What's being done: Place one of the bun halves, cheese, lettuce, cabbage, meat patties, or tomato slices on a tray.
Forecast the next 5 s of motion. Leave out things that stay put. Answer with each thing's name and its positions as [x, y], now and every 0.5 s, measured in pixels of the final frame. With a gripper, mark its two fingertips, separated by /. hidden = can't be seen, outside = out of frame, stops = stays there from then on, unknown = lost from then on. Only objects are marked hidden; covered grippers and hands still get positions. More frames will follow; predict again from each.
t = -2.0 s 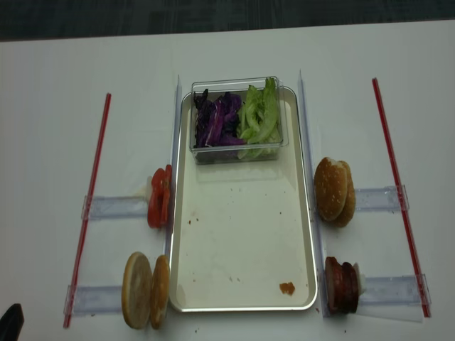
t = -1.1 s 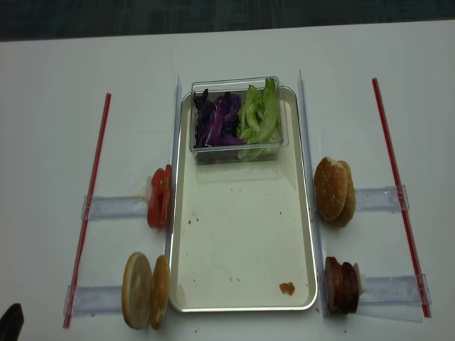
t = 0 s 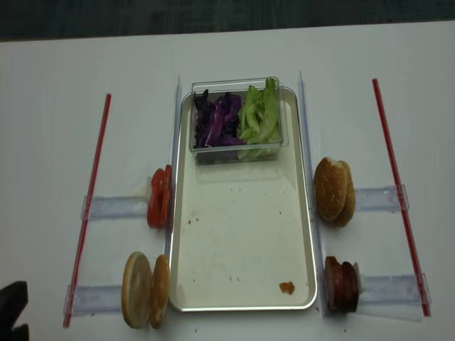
plain bun half: [160, 292] [160, 292] [160, 292] [160, 292] [160, 292] [160, 292] [160, 292] [160, 292] [159, 292] [154, 292] [150, 291]
robot's left gripper: outside outside/[5, 222] outside/[34, 210] [45, 229]/[85, 225] [114, 271]/[152, 270] [126, 285]/[164, 286] [136, 284]/[171, 286] [132, 283]/[166, 286] [134, 281]/[164, 285] [132, 283]/[142, 285] [130, 284]/[140, 285]

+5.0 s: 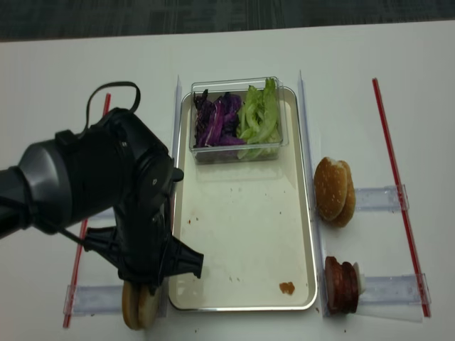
plain bun half: [150, 292] [148, 286] [148, 281] [154, 281] [179, 264] [206, 246] [220, 238] [229, 235] [238, 231] [240, 229] [241, 228]
robot's left gripper: [130, 284]/[139, 286] [128, 279]/[138, 280] [128, 270]/[137, 270] [131, 270]/[140, 270] [159, 242]/[168, 243] [196, 236]/[205, 236] [232, 229]/[240, 228] [236, 225]/[242, 223] [233, 228]/[239, 225] [234, 225]/[240, 223] [235, 224]/[240, 221]

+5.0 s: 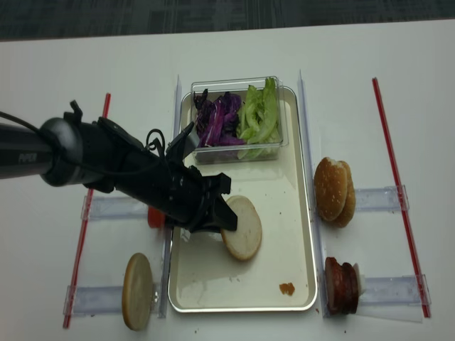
plain bun half: [241, 228] [241, 227] [241, 225] [245, 226] [254, 235] stops
robot's left gripper: [235, 224]/[240, 221] [234, 223]/[240, 221] [232, 223]/[240, 219] [230, 226]/[245, 218] [231, 228]/[247, 218] [235, 228]/[250, 218] [231, 217]/[247, 208] [186, 195]/[207, 190] [140, 172]/[162, 170] [103, 157]/[126, 157] [60, 143]/[84, 141]

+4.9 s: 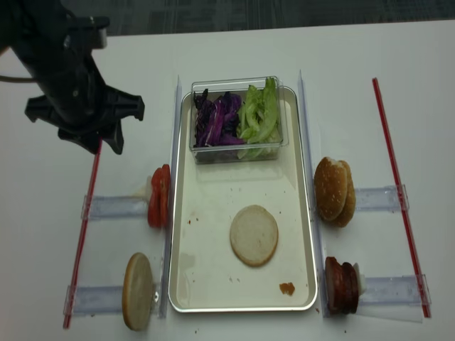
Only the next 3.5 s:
robot's left gripper: [73, 147]/[96, 147] [45, 159]/[70, 158] [12, 199]/[40, 198] outside/[10, 260] outside/[1, 302] outside stops

